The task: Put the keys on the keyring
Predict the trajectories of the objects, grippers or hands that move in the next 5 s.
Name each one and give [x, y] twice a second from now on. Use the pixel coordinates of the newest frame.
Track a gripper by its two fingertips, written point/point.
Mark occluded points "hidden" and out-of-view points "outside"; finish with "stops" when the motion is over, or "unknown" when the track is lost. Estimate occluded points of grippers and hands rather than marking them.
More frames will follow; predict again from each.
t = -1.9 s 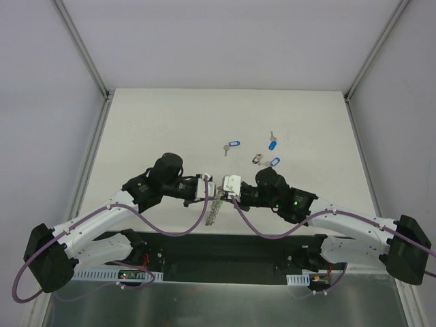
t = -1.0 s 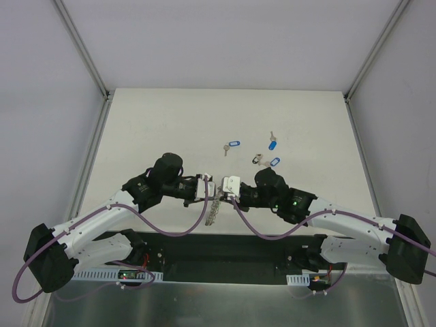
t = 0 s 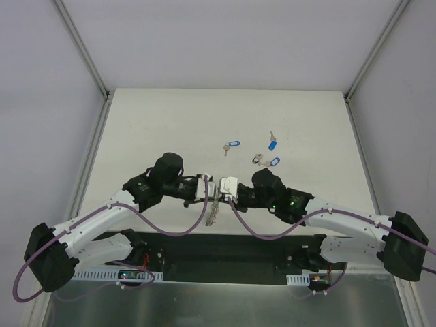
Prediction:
robot's right gripper: [218, 200]/[218, 200] [218, 199]/[218, 198] [223, 199]/[224, 192] [223, 204]/[223, 198] [220, 198]/[220, 198] [220, 199]/[220, 199] [220, 198]/[220, 198] [219, 198]/[219, 198] [219, 198]/[219, 196] [222, 193]/[223, 189] [221, 196]/[221, 193]

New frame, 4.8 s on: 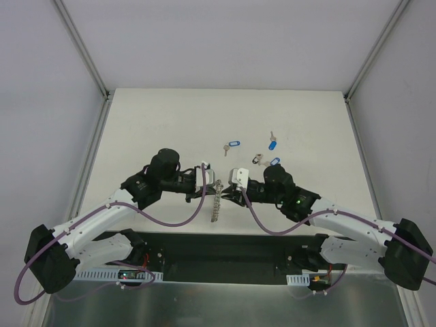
robot's left gripper: [217, 191]/[218, 192] [218, 190]/[218, 191] [218, 191]/[218, 192] [219, 194]/[219, 195] [218, 196]/[218, 196] [218, 196]/[218, 197] [220, 194]/[220, 195] [219, 188]/[219, 188] [217, 187]/[217, 187] [218, 181]/[218, 182] [218, 183]/[218, 184]
robot's right gripper: [221, 196]/[222, 192] [221, 195]/[221, 193] [221, 194]/[221, 194] [222, 196]/[222, 196] [221, 197]/[221, 197] [220, 200]/[220, 200] [220, 201]/[220, 201] [220, 196]/[220, 196] [225, 194]/[226, 188] [226, 188]/[229, 183] [225, 182]/[227, 177]

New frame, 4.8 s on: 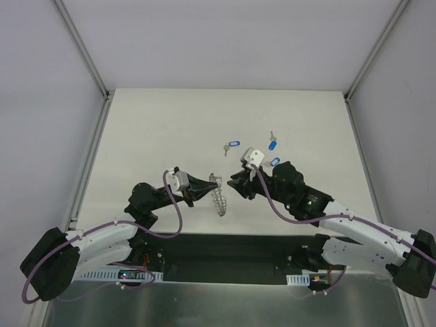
metal disc with keyrings: [218, 195] [218, 196] [219, 197] [222, 199] [224, 202] [226, 205] [228, 208] [226, 207] [225, 203] stops
key with green tag: hidden hidden [221, 193] [225, 194] hidden hidden hidden hidden [228, 201] hidden hidden
robot's left gripper: [218, 183]/[218, 184] [218, 184]/[218, 185] [218, 184]/[218, 184] [215, 184]/[216, 189] [217, 186]/[218, 195] [222, 190]/[223, 198] [226, 193]/[226, 197] [227, 194]/[228, 197] [225, 188]/[226, 192] [223, 190]/[224, 195] [227, 193]/[228, 196]
robot's right gripper: [227, 182]/[230, 177] [222, 185]/[224, 181] [219, 186]/[219, 185] [224, 189]/[224, 189] [229, 192]/[229, 192] stops

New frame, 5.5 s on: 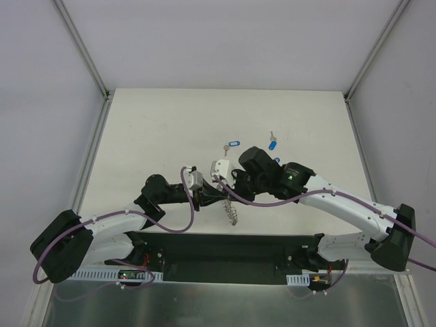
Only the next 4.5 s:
key with green tag: hidden [228, 194] [228, 195] [227, 197] [226, 199] [227, 199] [233, 202] stops
robot's left gripper: [227, 195]/[227, 196] [223, 192]/[224, 192] [224, 193]/[224, 193] [224, 193]/[224, 193] [225, 193]/[225, 194] [224, 187]/[225, 194] [226, 181]/[227, 192] [231, 192]/[231, 200] [234, 192]/[234, 198] [235, 195]/[235, 195]
robot's right gripper: [230, 199]/[231, 193] [235, 194]/[238, 187] [231, 194]/[233, 188] [228, 197]/[229, 193] [226, 198]/[226, 197] [226, 194]/[226, 194] [231, 195]/[231, 195] [234, 197]/[234, 197] stops

